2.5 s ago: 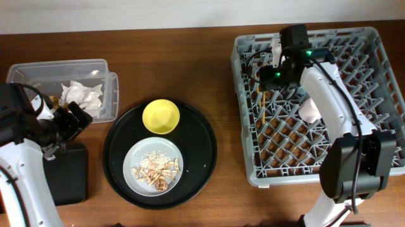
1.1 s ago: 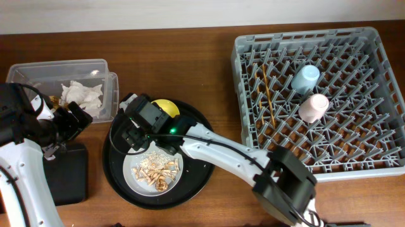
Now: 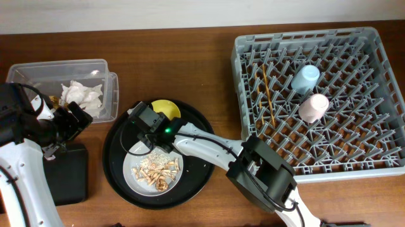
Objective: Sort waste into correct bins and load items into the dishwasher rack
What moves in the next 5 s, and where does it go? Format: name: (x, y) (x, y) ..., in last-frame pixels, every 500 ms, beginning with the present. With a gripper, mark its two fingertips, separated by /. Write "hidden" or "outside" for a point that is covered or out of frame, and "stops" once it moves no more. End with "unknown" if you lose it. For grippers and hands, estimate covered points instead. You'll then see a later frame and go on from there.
yellow bowl: (162, 117) (223, 97) (285, 77) (323, 74) (326, 95) (313, 121) (313, 131) (321, 137) (329, 148) stops
robot's right gripper: (149, 129)/(149, 128) (183, 70)/(183, 70) (290, 56)/(290, 56) (315, 48)/(315, 48) (331, 74)/(331, 74) (309, 108)/(309, 108) (318, 121)/(318, 121) (329, 121)/(328, 122) (377, 114)/(378, 120) (342, 127)/(342, 127) (340, 143)/(340, 143)

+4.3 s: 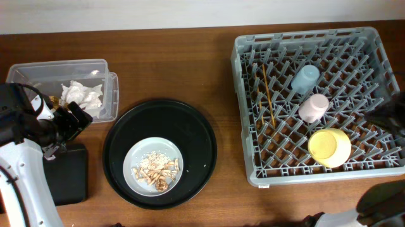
robot's left gripper: (66, 143)/(91, 118) (66, 143)/(91, 118) (66, 143)/(91, 118) (66, 143)/(91, 118) (66, 143)/(91, 118) (66, 143)/(91, 118) (118, 152)/(143, 138) (167, 158)/(188, 154) (169, 154)/(185, 149) (167, 144)/(178, 139) (170, 145)/(179, 141)
robot's right gripper: (363, 117)/(363, 117) (331, 145)/(331, 145) (344, 146)/(344, 146) (262, 122)/(294, 127) (208, 143)/(239, 139) (275, 110)/(309, 123) (327, 92)/(363, 111) (348, 94)/(383, 117) stops

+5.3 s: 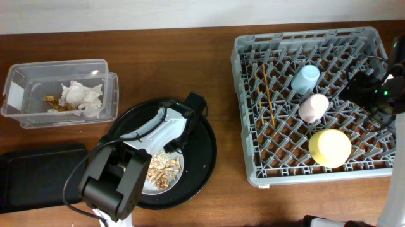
light grey plate: (154, 165) (142, 166) (106, 161) (75, 158) (52, 168) (58, 155) (42, 156) (58, 153) (80, 149) (103, 146) (145, 147)
beige food scraps: (158, 169) (144, 171) (110, 164) (81, 159) (56, 178) (59, 172) (49, 183) stops
robot's left gripper: (174, 147)/(177, 146) (169, 154)/(169, 154) (139, 148)/(139, 148) (98, 133)/(98, 133) (63, 139)/(63, 139) (49, 129)/(49, 129) (18, 139)/(18, 139) (8, 140)/(8, 140) (20, 137)/(20, 137) (94, 117)/(94, 117) (180, 131)/(180, 131)

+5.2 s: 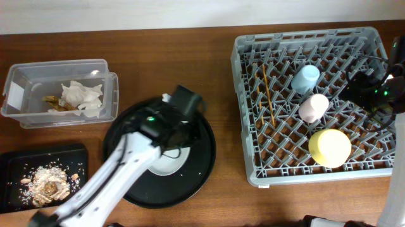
light grey plate: (162, 148) (167, 147) (168, 147) (168, 147) (168, 147) (166, 147) (175, 140) (230, 100) (276, 66) (286, 55) hidden
robot's left gripper: (191, 135)/(191, 135) (184, 141)/(195, 140) (105, 125)/(126, 110) (48, 160)/(72, 126) stops
robot's right gripper: (348, 94)/(383, 117) (348, 94)/(383, 117) (346, 94)/(381, 117) (244, 108)/(273, 112) (187, 143)/(212, 139) (190, 146)/(200, 145) (192, 149)/(192, 149) (224, 124)/(225, 124) (318, 72)/(318, 72) (306, 69)/(307, 70) (273, 71)/(302, 74)

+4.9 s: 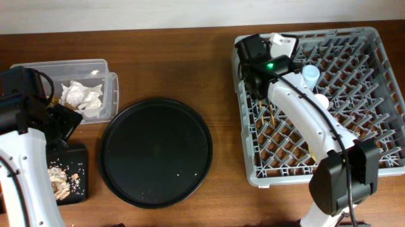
round black tray: (156, 153) (156, 153) (156, 153) (156, 153) (156, 153) (163, 152) (165, 151) stops
robot's right gripper: (283, 70)/(300, 72) (207, 92)/(240, 86) (203, 126)/(208, 124) (199, 132)/(199, 132) (203, 134)/(203, 134) (209, 132)/(209, 132) (212, 131)/(216, 130) (257, 115)/(296, 116) (275, 146)/(315, 146) (269, 147)/(308, 147) (273, 134)/(304, 127)

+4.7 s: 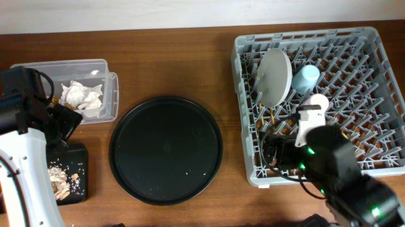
robot's left gripper: (48, 160)/(72, 126) (48, 160)/(71, 126) (48, 160)/(72, 126) (48, 160)/(71, 126) (48, 160)/(72, 126) (48, 160)/(72, 126) (48, 160)/(72, 126) (61, 163)/(86, 131) (90, 186)/(113, 158) (107, 150)/(138, 139) (111, 148)/(141, 142)
robot's right gripper: (260, 133)/(295, 129) (277, 137)/(308, 128) (288, 135)/(320, 129) (284, 134)/(317, 127) (284, 138)/(316, 135) stops

